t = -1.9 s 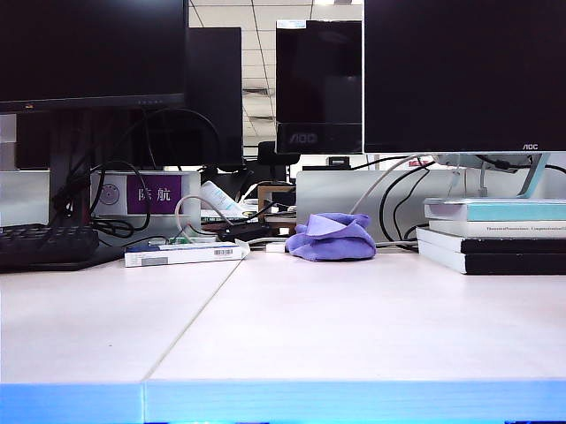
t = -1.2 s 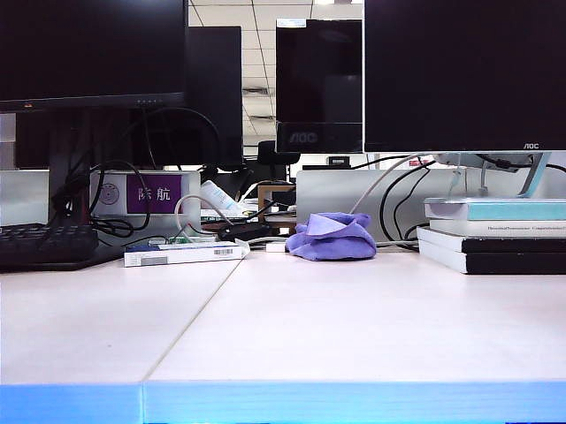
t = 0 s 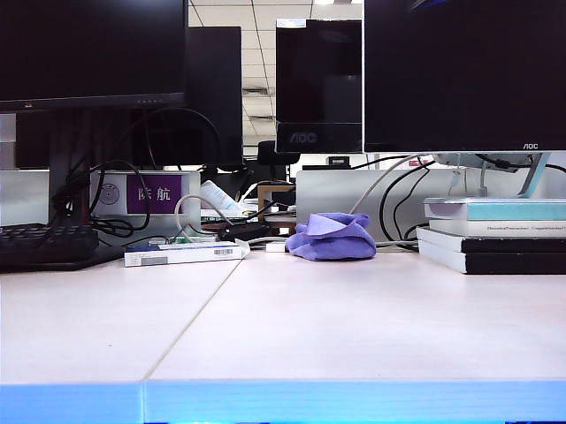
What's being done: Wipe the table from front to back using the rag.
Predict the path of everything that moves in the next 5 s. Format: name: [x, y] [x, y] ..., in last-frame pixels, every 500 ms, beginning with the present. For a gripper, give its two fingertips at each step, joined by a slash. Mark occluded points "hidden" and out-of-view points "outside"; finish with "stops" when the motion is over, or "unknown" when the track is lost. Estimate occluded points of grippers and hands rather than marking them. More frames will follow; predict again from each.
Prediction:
purple rag: [332, 238] [332, 238] [332, 238] [332, 238] [333, 241] [333, 242] [333, 244] [331, 246] [323, 248] stops
robot's right gripper: [426, 1]/[429, 1] [353, 90]/[356, 91] [331, 171]/[334, 171] [320, 206]/[341, 206] [315, 229]/[334, 227] [329, 247]/[332, 247] [328, 250]/[330, 250] [322, 255]/[324, 255] [315, 261]/[318, 261] [309, 263]/[312, 263] [310, 264]/[312, 263]

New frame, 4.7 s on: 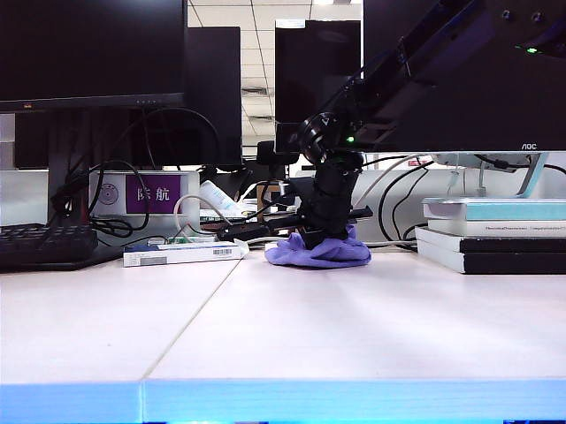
purple rag: [319, 249] [320, 250] [333, 256] [347, 263] [368, 273] [380, 285] [390, 297] [398, 306] [406, 311] [413, 316] [424, 329]
robot's right gripper: [310, 264]/[312, 263] [310, 264]/[313, 263] [323, 269]/[326, 269] [341, 277]/[344, 277] [357, 288]/[360, 288] [375, 305]/[379, 305] [377, 319]/[381, 318] [389, 331]/[393, 330] [397, 342]/[401, 341] [407, 348]/[411, 348] [376, 350]/[407, 351]

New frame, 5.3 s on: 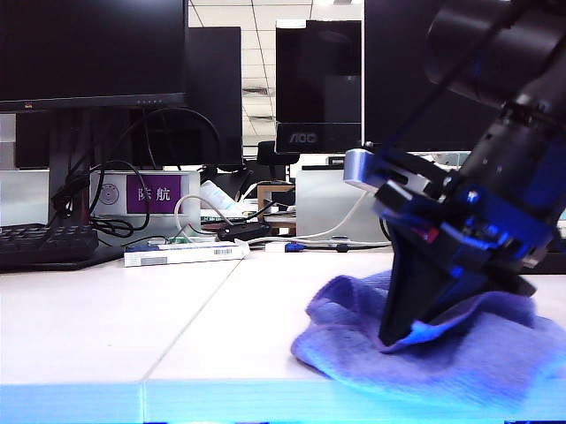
purple rag: [432, 338] [416, 320] [391, 285] [367, 244] [377, 306] stops
robot's right gripper: [389, 344]/[415, 346] [380, 279]/[386, 280] [363, 203]/[366, 204] [340, 135]/[360, 142] [349, 95]/[371, 104] outside outside outside outside stops

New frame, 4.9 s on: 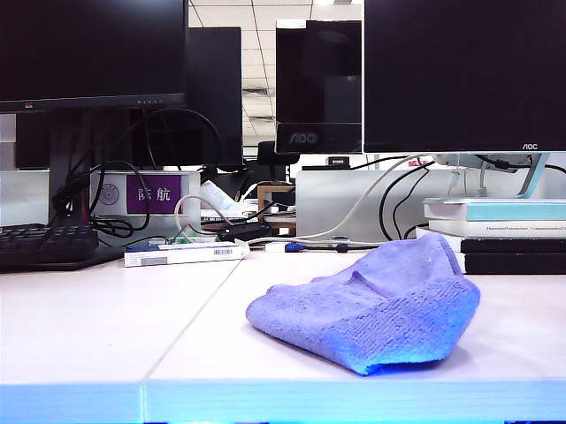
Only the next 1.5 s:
robot's left gripper: outside [36, 15]/[36, 15] outside outside

